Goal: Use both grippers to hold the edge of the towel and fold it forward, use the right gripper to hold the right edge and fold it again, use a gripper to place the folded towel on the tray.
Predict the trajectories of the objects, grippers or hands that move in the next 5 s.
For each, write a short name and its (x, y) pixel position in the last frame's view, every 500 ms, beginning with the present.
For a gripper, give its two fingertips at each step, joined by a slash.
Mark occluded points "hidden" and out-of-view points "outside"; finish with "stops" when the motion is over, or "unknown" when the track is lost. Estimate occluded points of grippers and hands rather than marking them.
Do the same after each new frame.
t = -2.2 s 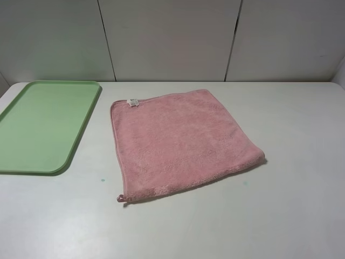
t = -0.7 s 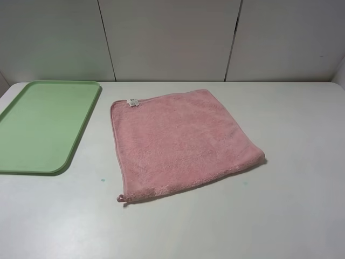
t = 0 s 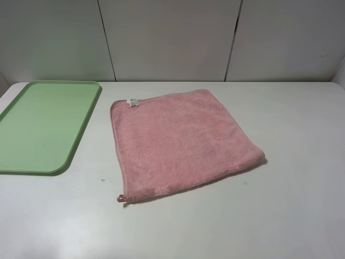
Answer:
left gripper: outside (27, 151)/(24, 147) (71, 161)/(62, 139) (105, 174)/(94, 137) (113, 198)/(111, 153) (111, 213)/(113, 164) (112, 213)/(113, 164) (116, 210)/(117, 162) (127, 216)/(128, 168) (140, 224)/(140, 179) (144, 216)/(143, 186)
right gripper: outside (320, 142)/(317, 134) (275, 162)/(279, 139) (246, 180)/(251, 145) (256, 191)/(247, 152) (254, 188)/(239, 151) (264, 185)/(246, 150) (266, 184)/(250, 152) (265, 182)/(251, 154) (261, 181)/(250, 155) (258, 180)/(249, 159)

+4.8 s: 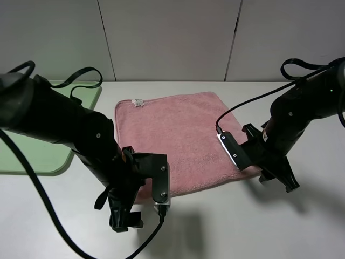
pink towel: (184, 145) (183, 145) (178, 146) (178, 146) (179, 146) (183, 147) (192, 152) (198, 156) stops
left gripper: (142, 224)/(142, 182) (146, 207)/(144, 190) (145, 200)/(144, 195) (145, 200)/(144, 195) (144, 197)/(144, 192) (143, 192)/(142, 187) (139, 191)/(138, 186) (134, 189)/(133, 184) (132, 183)/(132, 178) (140, 169)/(139, 164) (144, 158)/(143, 153)
right gripper: (260, 180)/(250, 155) (255, 180)/(248, 162) (241, 167)/(240, 162) (241, 167)/(240, 162) (243, 162)/(242, 158) (252, 157)/(251, 153) (266, 164)/(265, 159) (278, 173)/(277, 167) (287, 175)/(287, 169) (290, 165)/(290, 160) (281, 150)/(280, 145)

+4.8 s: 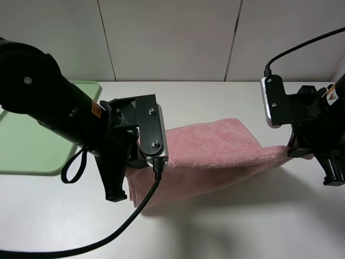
pink towel: (201, 160) (193, 157) (191, 156) (190, 154) (189, 150) stops
left gripper: (148, 165)/(147, 160) (136, 144)/(135, 139) (134, 142)/(133, 138) (133, 136)/(132, 132) (137, 128)/(128, 119) (142, 128)/(121, 108) (138, 127)/(114, 101) (110, 114)/(77, 78) (16, 136)/(0, 105) outside outside
right gripper: (289, 155)/(288, 150) (264, 139)/(263, 134) (251, 132)/(251, 127) (244, 126)/(245, 122) (244, 127)/(247, 116) (243, 130)/(249, 110) (241, 126)/(249, 108) (243, 129)/(260, 106) (241, 136)/(274, 115) (240, 136)/(273, 116) (238, 135)/(271, 116)

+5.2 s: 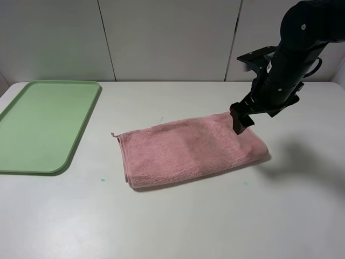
pink towel: (189, 149) (189, 149) (189, 149) (189, 149) (189, 149) (190, 149) (191, 149) (198, 146) (219, 135) (237, 123) (244, 121)
right gripper: (238, 134)/(271, 117) (237, 136)/(270, 121) (237, 138)/(269, 126) (236, 140)/(268, 131) (235, 144)/(265, 136) (235, 146)/(259, 138) (238, 145)/(248, 139) (244, 137)/(251, 133) (261, 114)/(266, 111) (273, 96)/(278, 93) (276, 96)/(281, 92)

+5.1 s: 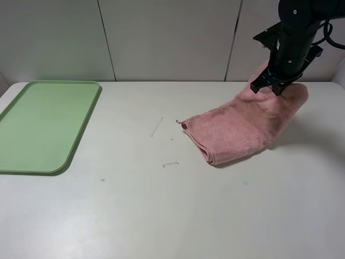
pink towel: (246, 120) (240, 123) (234, 126) (228, 129) (227, 132) stops
right gripper: (277, 96)/(282, 92) (263, 104)/(268, 101) (245, 112)/(250, 109) (226, 122)/(238, 113) (215, 131)/(241, 113) (216, 118)/(253, 98) (226, 86)/(271, 68) (267, 119)/(294, 104) (321, 187)/(316, 173) outside outside

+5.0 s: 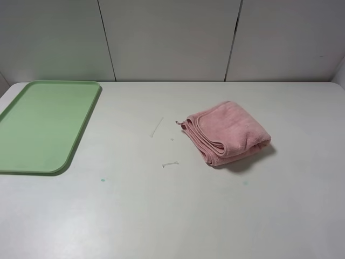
left gripper: outside outside outside outside outside outside outside (137, 121)/(95, 112) (167, 130)/(125, 123) (197, 139)/(157, 135) (218, 146)/(179, 143)

